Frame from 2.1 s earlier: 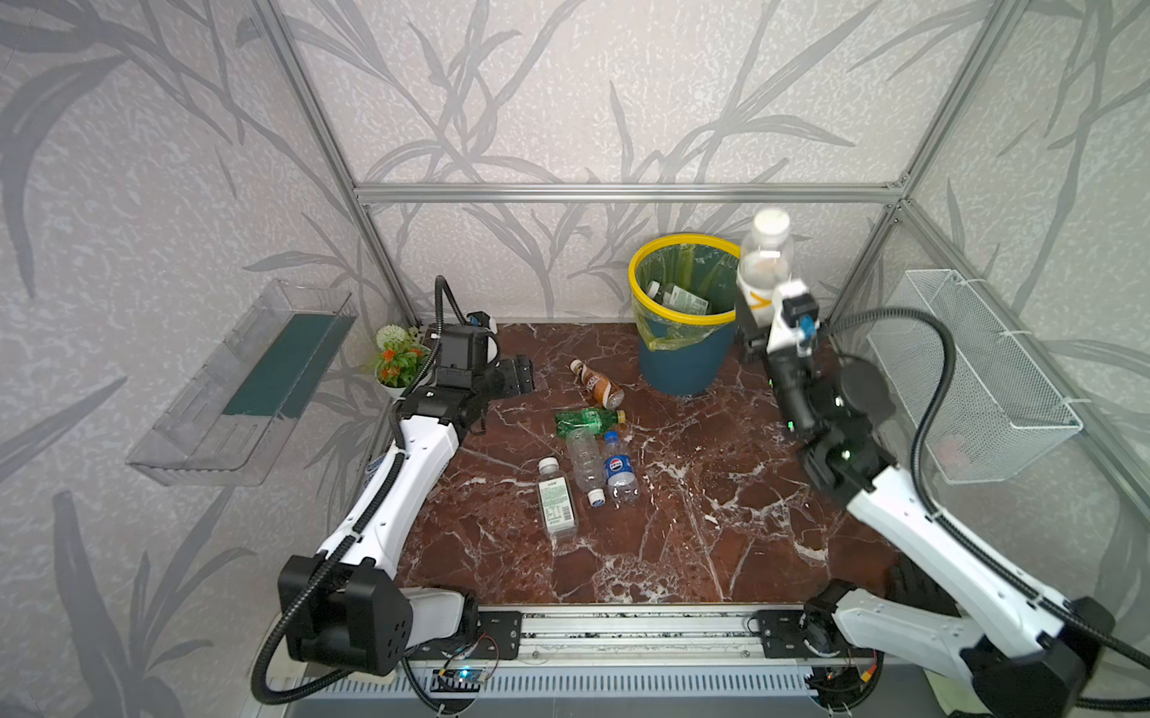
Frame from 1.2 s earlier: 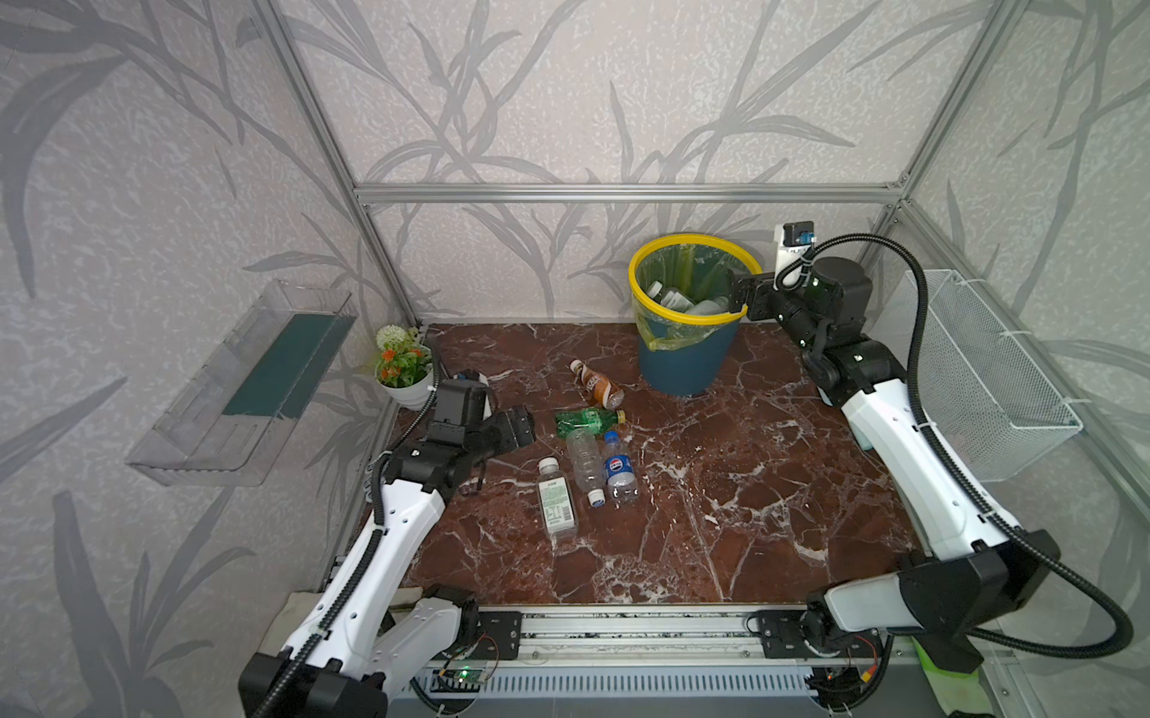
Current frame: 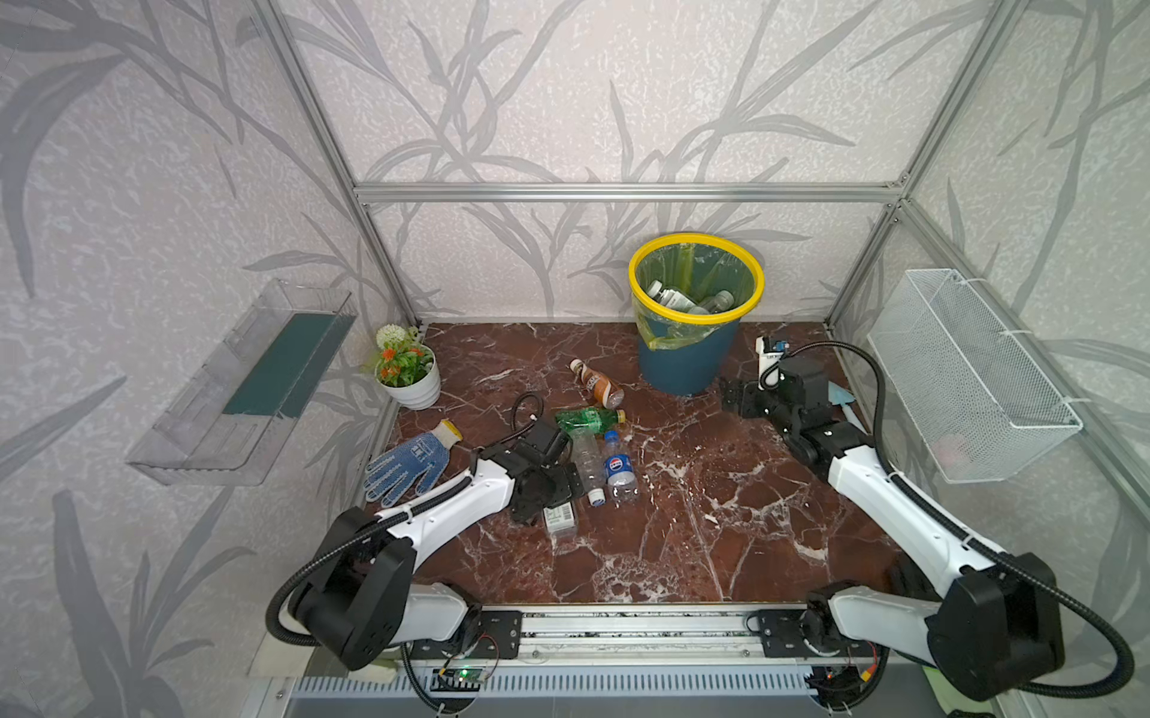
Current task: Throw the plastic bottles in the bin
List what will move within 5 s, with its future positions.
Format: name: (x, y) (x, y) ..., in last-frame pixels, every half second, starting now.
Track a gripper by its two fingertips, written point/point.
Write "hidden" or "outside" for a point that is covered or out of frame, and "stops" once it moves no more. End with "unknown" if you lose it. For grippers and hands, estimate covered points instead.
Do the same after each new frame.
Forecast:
square bottle with pale green label: (557, 501) (556, 501) (550, 494) (545, 436) (584, 290) (620, 184) (645, 231) (671, 279) (681, 298) stops
robot's left gripper: (538, 507)/(579, 489) (542, 509)/(575, 496) (541, 504)/(569, 495) (521, 451)/(549, 444) (523, 339)/(556, 342) (638, 163)/(678, 175) (589, 237)/(637, 249) (500, 320)/(546, 321) (494, 358)/(538, 354) (493, 358)/(536, 352) (485, 361)/(525, 351)
robot's right gripper: (722, 380)/(766, 378) (718, 389)/(759, 387) (714, 399)/(753, 398) (704, 412)/(740, 410) (693, 419)/(728, 415) (700, 428)/(736, 425) (690, 430)/(727, 423) (650, 438)/(686, 422) (612, 470)/(648, 454) stops

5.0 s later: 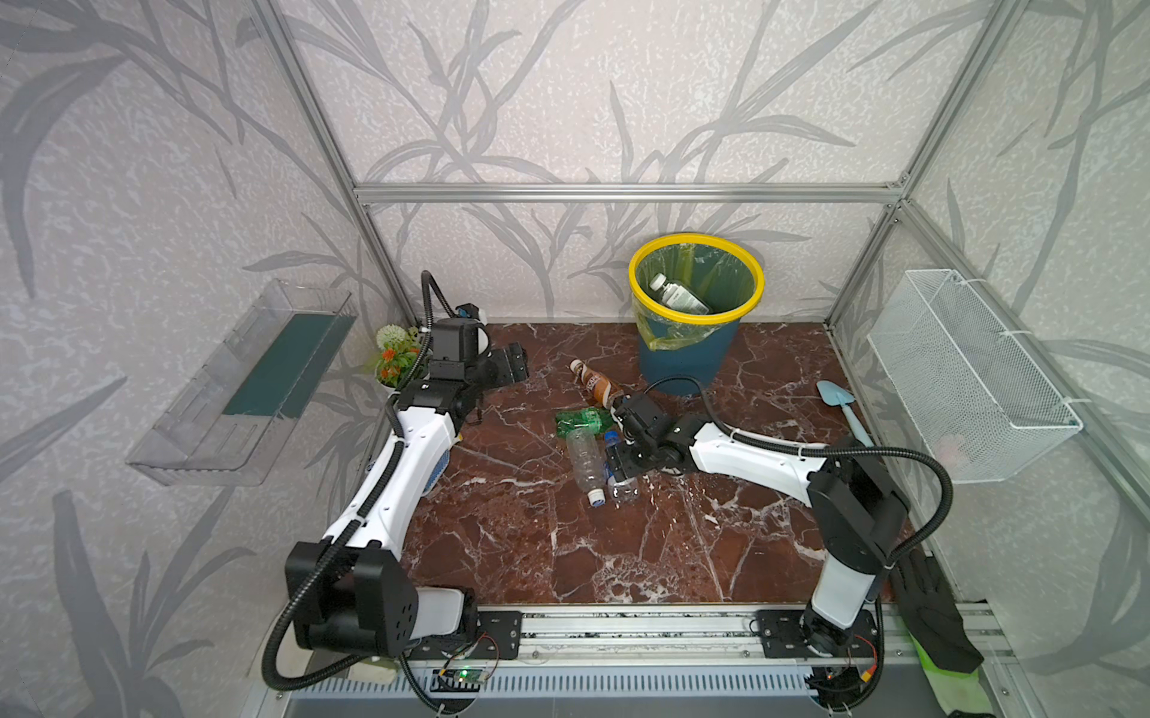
bottle with blue label and cap: (618, 468) (618, 468) (622, 464) (622, 462) (627, 457) (649, 433) (671, 390) (687, 343) (703, 297) (706, 300) hidden
robot's left gripper: (485, 361)/(525, 351) (490, 364)/(528, 354) (494, 367)/(531, 357) (496, 367)/(532, 357) (495, 365)/(532, 355) (497, 363)/(534, 353) (503, 360)/(540, 352) (507, 358)/(546, 353) (515, 358)/(555, 357) (530, 403)/(572, 402) (559, 470)/(602, 465)
robot's right gripper: (610, 464)/(639, 452) (615, 467)/(645, 454) (624, 462)/(657, 447) (624, 465)/(653, 440) (626, 461)/(642, 441) (639, 443)/(656, 428) (687, 389)/(711, 378) (732, 351)/(761, 342) (694, 236)/(745, 227) (738, 286)/(789, 283) (726, 356)/(770, 356)

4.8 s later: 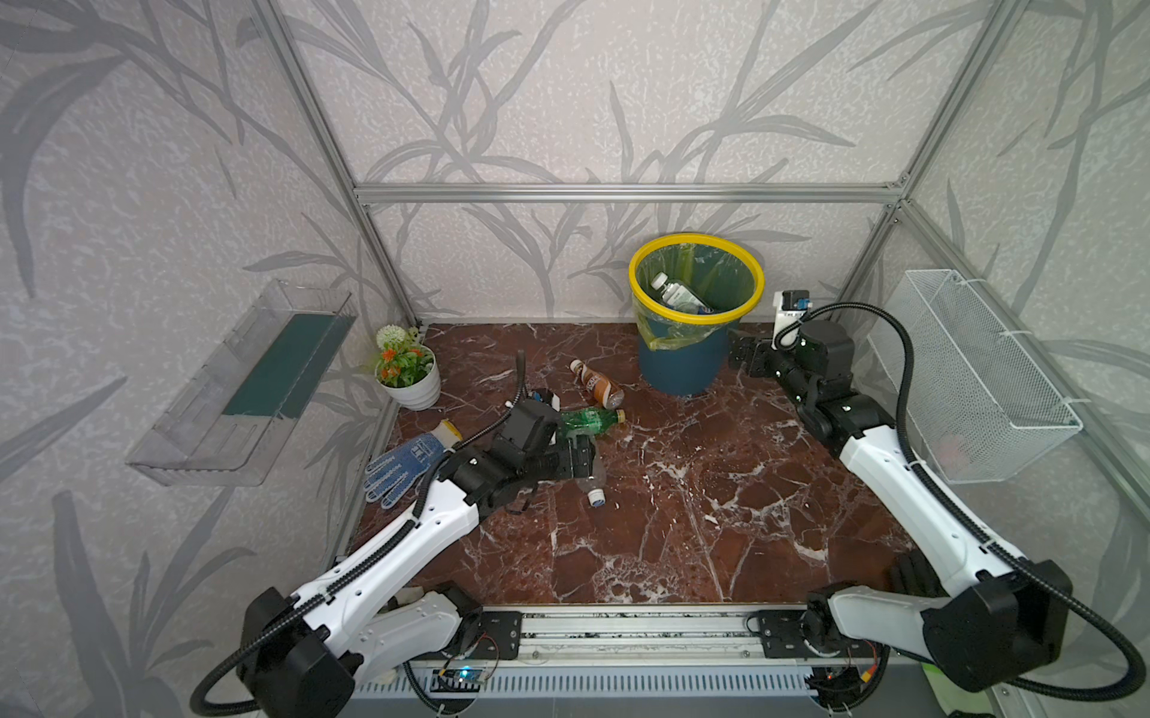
clear unlabelled bottle: (588, 467) (588, 467) (588, 467) (588, 467) (588, 467) (580, 451) (548, 393) (612, 265) (681, 270) (708, 293) (708, 293)
robot's left gripper: (551, 452)/(595, 449) (563, 480)/(606, 474) (569, 466)/(610, 460) (577, 463)/(607, 458) (580, 462)/(603, 459) (573, 439)/(597, 439) (539, 385)/(566, 387) (623, 204)/(656, 211) (629, 258)/(675, 274) (518, 270)/(574, 282) (467, 346)/(518, 346)
robot's right gripper: (729, 332)/(775, 331) (721, 382)/(762, 384) (714, 396)/(751, 399) (709, 398)/(745, 401) (708, 399)/(743, 403) (702, 416)/(737, 419) (685, 434)/(719, 433) (670, 438)/(702, 437) (659, 445)/(691, 441) (651, 439)/(683, 434) (626, 444)/(653, 423)

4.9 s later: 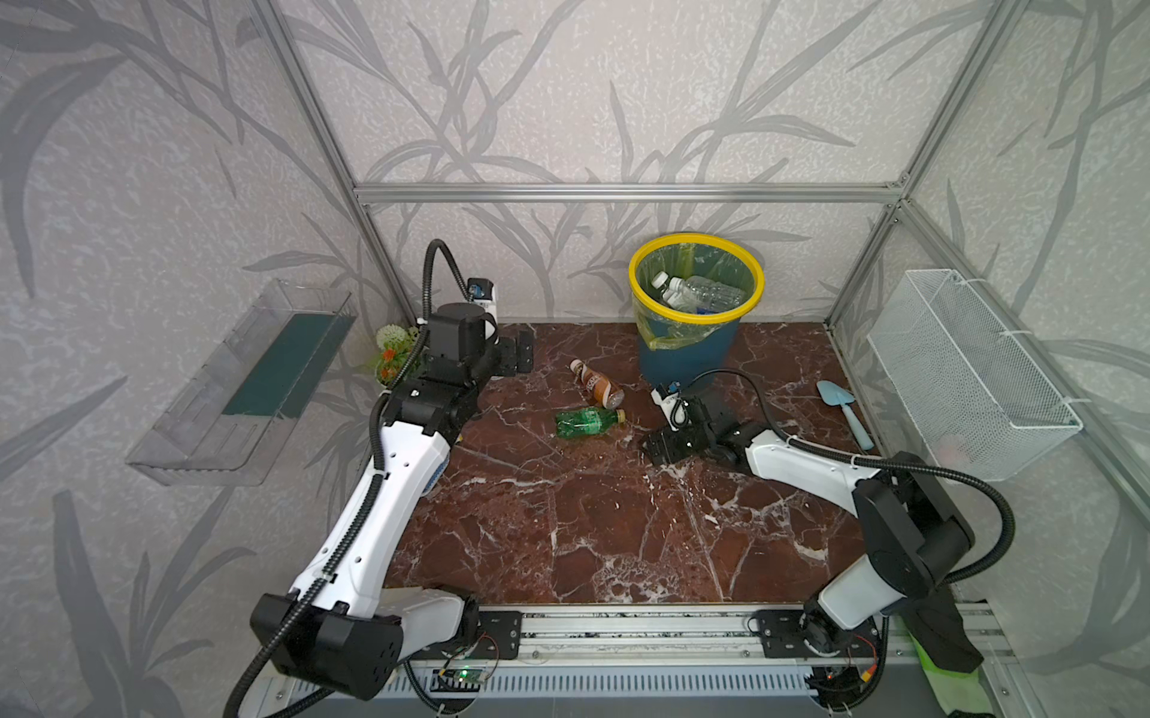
green plastic bottle: (588, 422) (588, 422) (588, 424) (588, 425) (588, 434) (588, 442) (588, 447) (589, 451) (589, 449) (588, 444) (588, 439)
robot's left gripper: (474, 331)/(526, 334) (469, 370)/(514, 365) stops
robot's right gripper: (637, 445)/(666, 431) (591, 449)/(604, 415) (584, 454)/(589, 419) (576, 439)/(580, 412) (577, 432)/(579, 418) (589, 461)/(593, 444) (596, 482)/(604, 448) (589, 458)/(597, 424) (590, 476)/(594, 441) (587, 465)/(591, 440) (588, 449)/(591, 439)

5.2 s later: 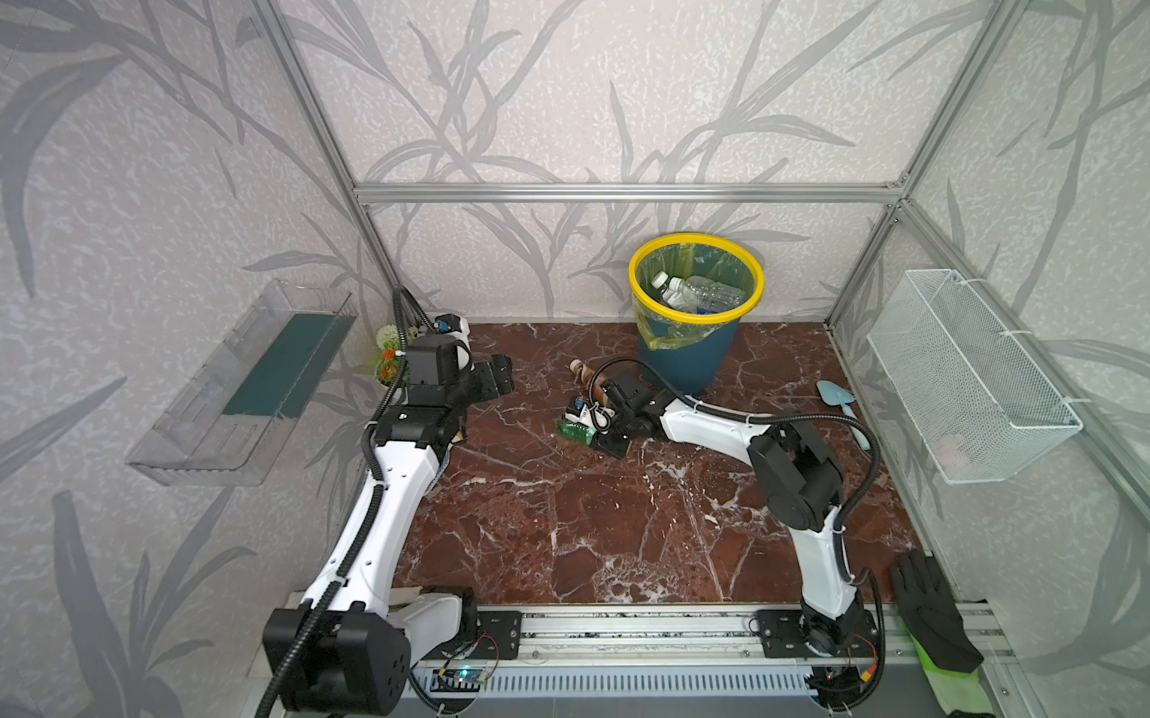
green plastic bottle: (589, 436) (636, 384) (756, 364) (708, 271) (671, 288) stops
robot's left gripper: (469, 368)/(510, 359) (478, 367)/(517, 360) (482, 363)/(520, 357) (484, 360)/(523, 356) (488, 361)/(528, 358) (512, 372)/(554, 368) (555, 375)/(592, 361) (584, 378)/(617, 357) (591, 387)/(621, 364) (597, 388)/(623, 370) (600, 391)/(620, 380)
robot's right gripper: (591, 446)/(595, 435) (631, 398)/(641, 388) (733, 369)/(749, 361) (684, 224)/(726, 213) (707, 277)/(754, 267) (733, 338)/(781, 330) (728, 412)/(770, 410) (722, 417)/(762, 417) stops

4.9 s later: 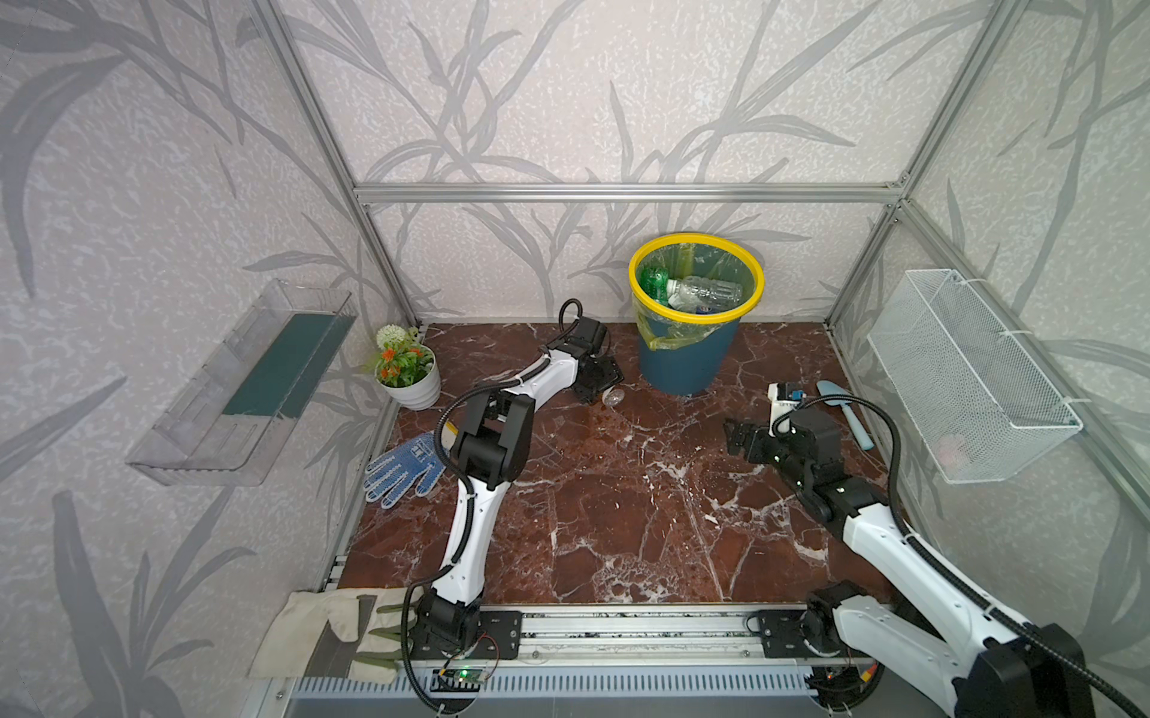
bottle with brown label: (598, 382) (587, 388) (564, 355) (592, 306) (712, 260) (726, 291) stops
robot's left gripper: (599, 391)/(622, 377) (591, 398)/(609, 390) (568, 372)/(587, 368) (557, 285)/(580, 287) (652, 246)/(695, 253) (511, 291)/(565, 293) (451, 365)/(499, 351) (454, 370)/(502, 358) stops
robot's right gripper: (726, 420)/(764, 423) (725, 422)/(763, 425) (715, 434)/(750, 436) (692, 447)/(726, 447) (682, 443)/(716, 441) (681, 444)/(715, 442) (696, 397)/(734, 393) (713, 276)/(762, 280) (699, 259)/(745, 266) (702, 265)/(745, 277) (673, 265)/(713, 277)

